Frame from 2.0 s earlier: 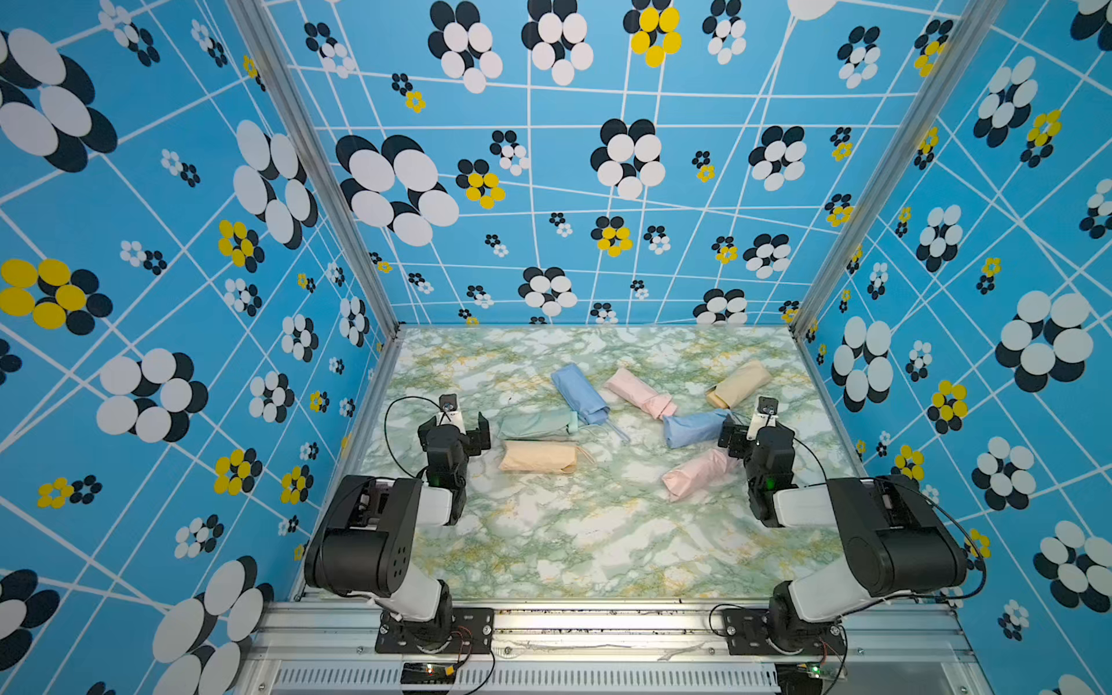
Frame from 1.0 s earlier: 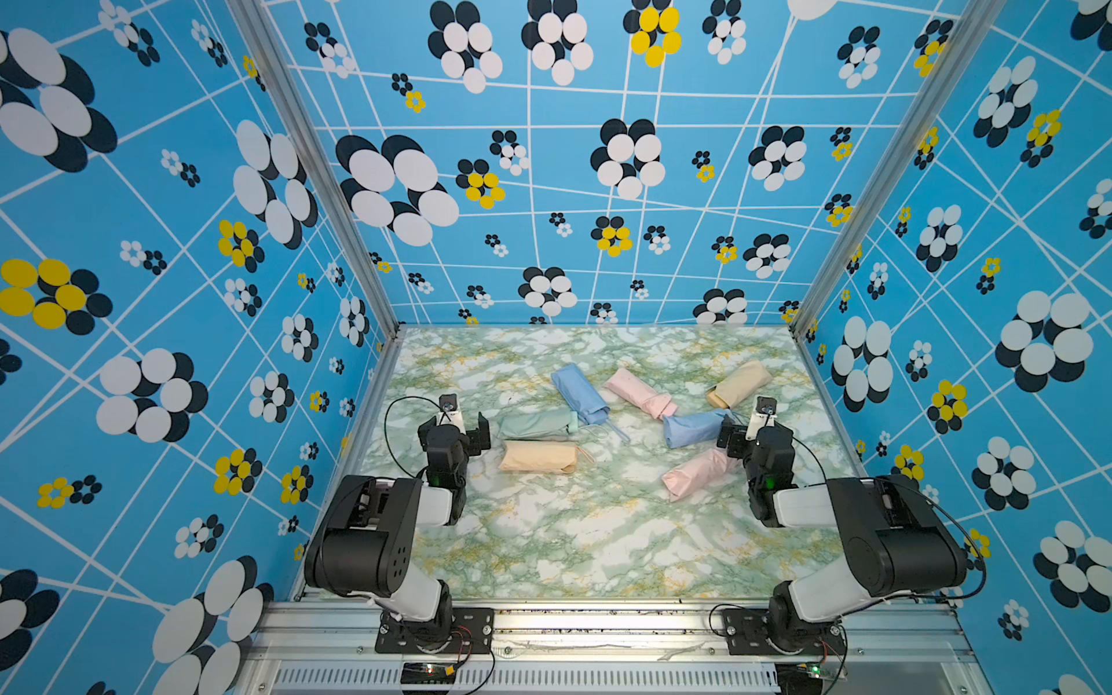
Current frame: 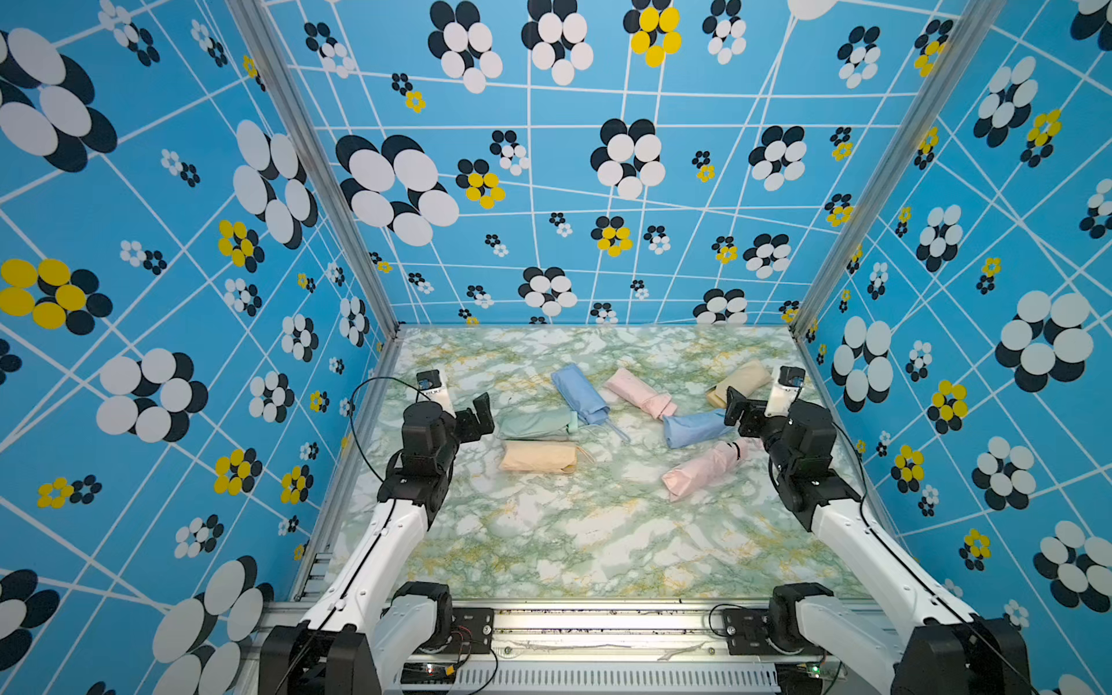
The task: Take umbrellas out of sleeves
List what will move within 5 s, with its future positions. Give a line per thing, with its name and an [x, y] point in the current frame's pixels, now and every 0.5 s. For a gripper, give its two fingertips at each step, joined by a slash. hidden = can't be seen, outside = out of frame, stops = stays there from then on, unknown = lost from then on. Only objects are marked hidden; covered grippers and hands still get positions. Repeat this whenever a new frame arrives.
beige umbrella sleeve: [537, 457] [537, 457] [539, 455] [548, 451] [557, 456] [569, 468] [568, 481] stops
beige folded umbrella: [540, 457] [540, 457] [542, 455] [550, 451] [558, 456] [571, 467] [570, 480] stops
robot's left gripper: [444, 404]/[487, 396] [489, 446]/[517, 438] [501, 452]/[518, 448] [514, 451]/[514, 451] [526, 464]/[526, 464] [541, 478]/[542, 478] [526, 483]/[546, 488] [526, 511]/[545, 512] [535, 515]/[544, 515] [533, 511]/[538, 511] [525, 501]/[526, 501]
robot's right gripper: [730, 389]/[776, 393] [674, 409]/[712, 401] [648, 425]/[682, 411] [632, 440]/[661, 418] [620, 476]/[634, 437] [624, 488]/[630, 445] [619, 494]/[621, 451] stops

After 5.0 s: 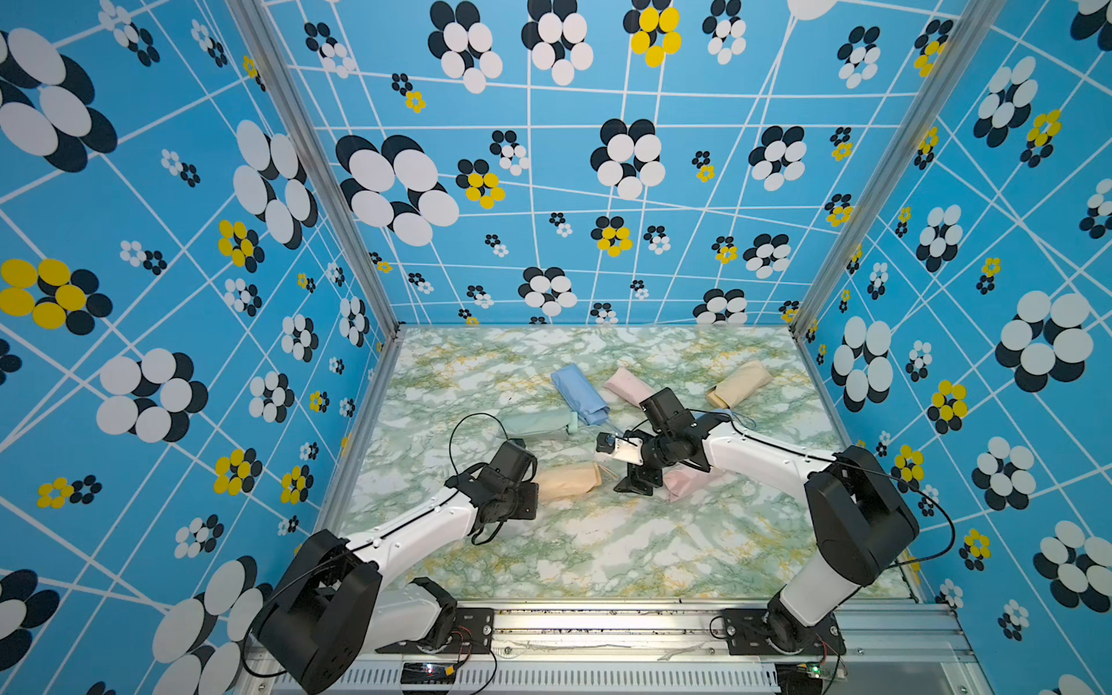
beige umbrella sleeve: [565, 483] [549, 483] [541, 483] [537, 483] [523, 488] [500, 500] [479, 513] [465, 521] [460, 522] stops
beige folded umbrella: [566, 483] [550, 483] [543, 483] [539, 483] [525, 488] [502, 500] [481, 513] [469, 519] stops
robot's left gripper: [525, 501]/[526, 501] [505, 490]/[506, 490] [501, 492]/[502, 492] [497, 491]/[498, 491] [482, 494]/[483, 494] [457, 508]/[458, 507] [432, 516]/[433, 515] [418, 528]/[419, 528] [416, 534]/[416, 533] stops
robot's right gripper: [616, 490]/[616, 456] [597, 492]/[598, 468] [583, 487]/[586, 472] [580, 483]/[582, 476] [571, 482]/[571, 481] [548, 497]/[548, 496] [526, 509]/[527, 508] [517, 508]/[517, 507] [518, 507]/[518, 506] [521, 508]/[522, 508] [527, 511]/[528, 510]

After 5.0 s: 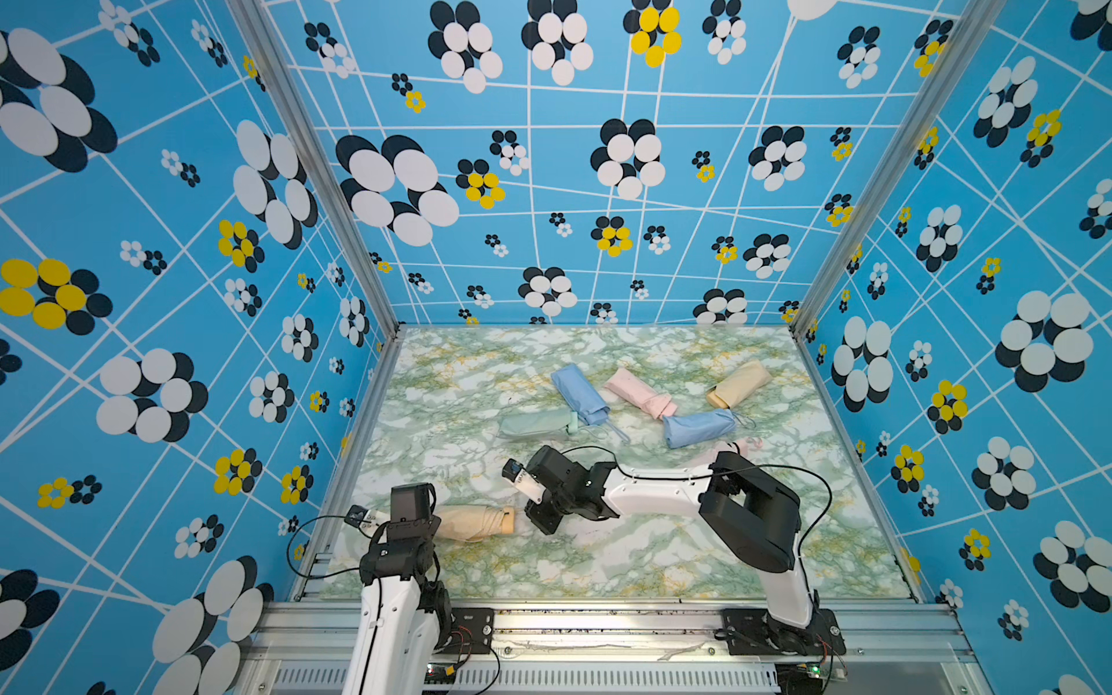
beige umbrella sleeve: [453, 523] [448, 523] [445, 523] [445, 523] [443, 521] [441, 520] [439, 517] [436, 511] [435, 504] stops
beige folded umbrella: [476, 521] [483, 523] [489, 523] [493, 523] [500, 523] [509, 523] stops
robot's left gripper: [409, 533]/[409, 532] [406, 532]/[407, 531] [404, 533]/[405, 532] [403, 533]/[403, 532] [401, 532]/[401, 531] [399, 533]/[400, 532] [399, 531]/[399, 530] [399, 529]/[399, 528] [399, 530]/[400, 529] [387, 534]/[404, 502] [403, 473]/[432, 435]
robot's right gripper: [527, 511]/[528, 510] [536, 513]/[536, 512] [541, 513]/[542, 512] [546, 512]/[546, 511] [553, 514]/[553, 513] [561, 517]/[562, 516] [564, 515]/[564, 514] [569, 514]/[569, 513] [570, 515]/[571, 511] [561, 517]/[573, 493] [553, 513]/[574, 475]

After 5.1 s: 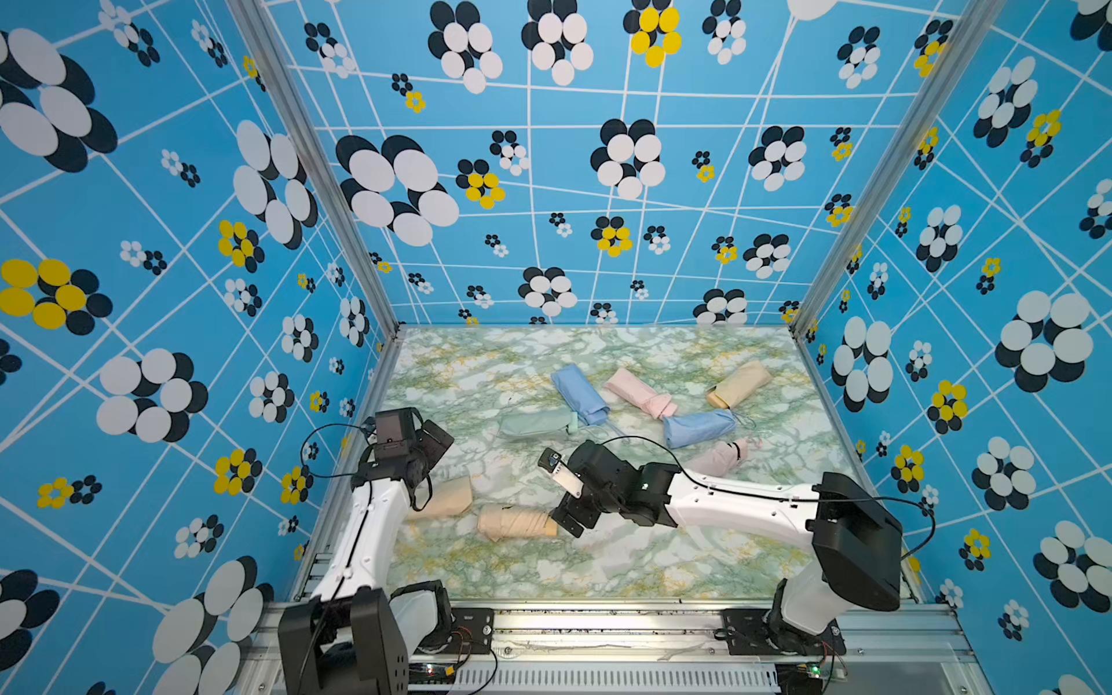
robot's left gripper: [411, 472]/[441, 436] [440, 470]/[469, 439] [445, 475]/[473, 444] [447, 494]/[475, 460] [441, 480]/[470, 446] [458, 428]/[489, 406] [493, 426]/[519, 419] [485, 428]/[504, 428] [495, 436]/[505, 435] [501, 436]/[501, 436] [493, 435]/[494, 435]
robot's right gripper: [552, 514]/[575, 473] [562, 510]/[587, 469] [566, 507]/[592, 467] [567, 505]/[593, 465] [570, 503]/[597, 464] [575, 482]/[605, 445] [576, 455]/[608, 420] [576, 452]/[609, 419] [580, 459]/[612, 427] [582, 464]/[612, 431] [578, 459]/[599, 429]

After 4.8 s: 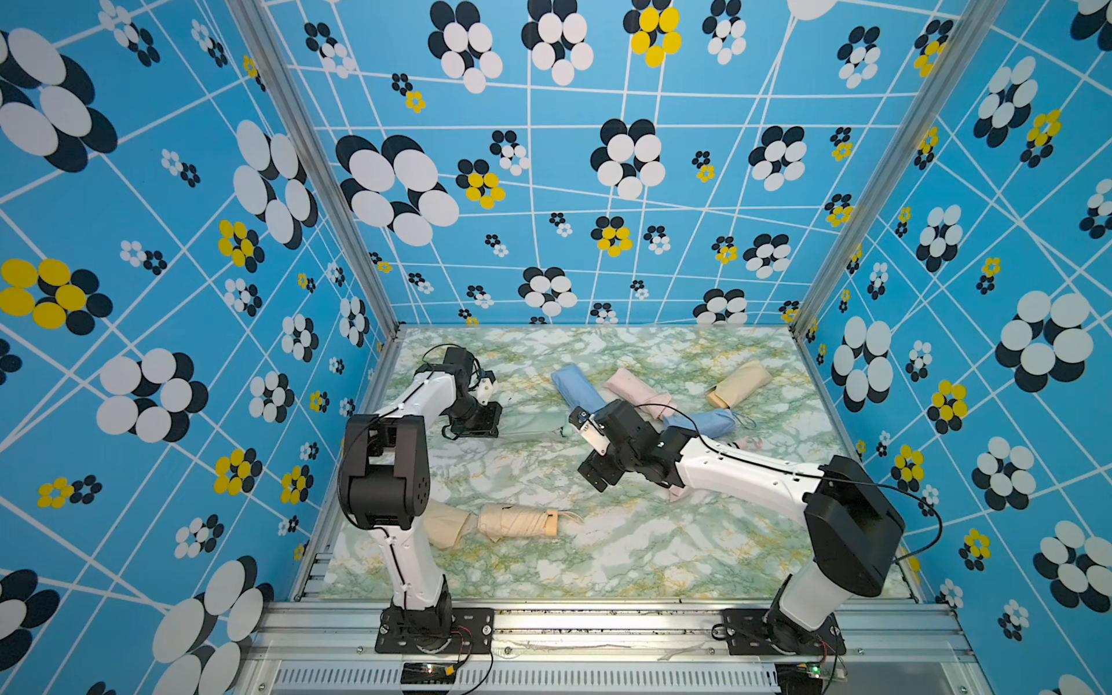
green umbrella sleeve: [530, 424] [523, 426] [520, 426] [518, 426] [514, 432] [503, 453] [497, 465] [492, 476] [490, 481] stops
green folded umbrella: [533, 424] [526, 426] [525, 426] [523, 426] [519, 432] [508, 453] [502, 465] [497, 476] stops
robot's left gripper: [496, 435]/[497, 435] [490, 430]/[491, 430] [487, 430]/[488, 430] [484, 430]/[485, 431] [481, 435]/[482, 435] [468, 448]/[469, 448] [450, 468]/[451, 468] [453, 471]/[454, 471] [454, 476]/[455, 476] [447, 473]/[449, 473] [444, 472]/[445, 472]
robot's right gripper: [582, 469]/[608, 435] [573, 445]/[590, 420] [569, 438]/[581, 420] [568, 441]/[575, 431] [569, 443]/[569, 442] [562, 464]/[562, 464] [542, 487]/[542, 487] [551, 489]/[552, 488] stops

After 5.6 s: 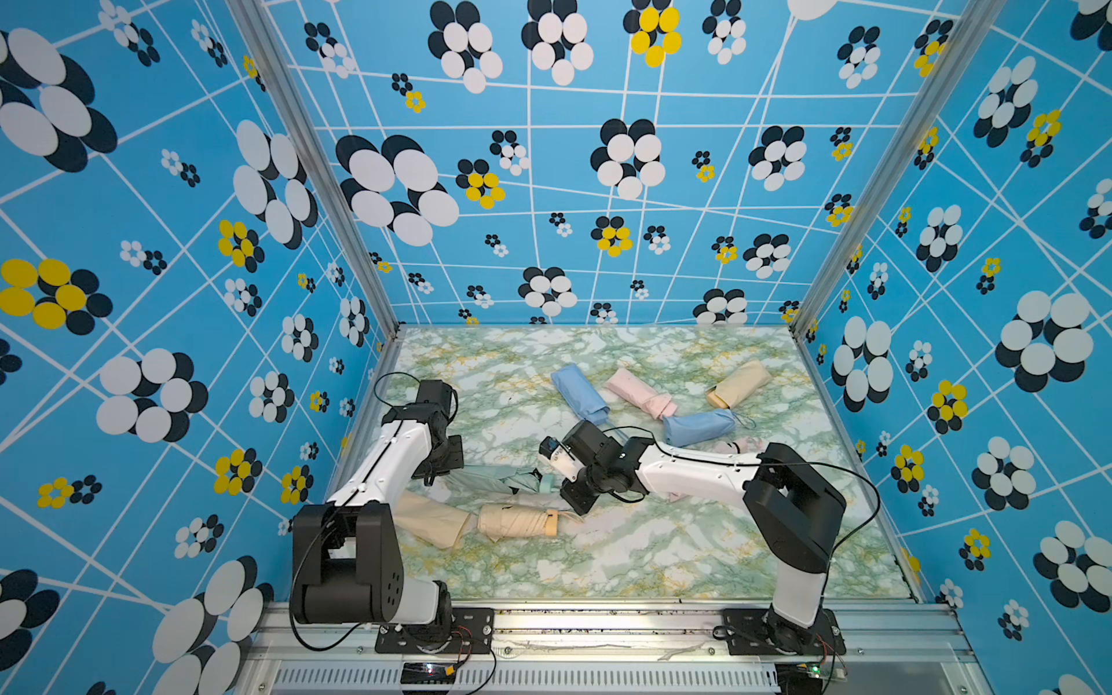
green umbrella sleeve: [478, 483] [474, 483] [469, 483] [464, 484] [458, 485] [452, 485] stops
robot's left gripper: [440, 470]/[441, 470] [436, 469]/[437, 469] [431, 469]/[432, 468] [427, 469]/[428, 469] [418, 468]/[419, 468] [409, 469]/[410, 468] [404, 468]/[405, 468] [402, 468]/[404, 468] [393, 467]/[412, 464] [396, 446]/[446, 433] [435, 433]/[481, 428]
robot's right gripper: [563, 496]/[563, 495] [566, 497]/[567, 497] [569, 500]/[569, 499] [572, 502]/[573, 501] [574, 501]/[575, 501] [575, 501]/[575, 501] [577, 502]/[578, 501] [577, 503]/[578, 501] [575, 507]/[585, 495] [568, 475]/[590, 448] [564, 423]/[598, 397]

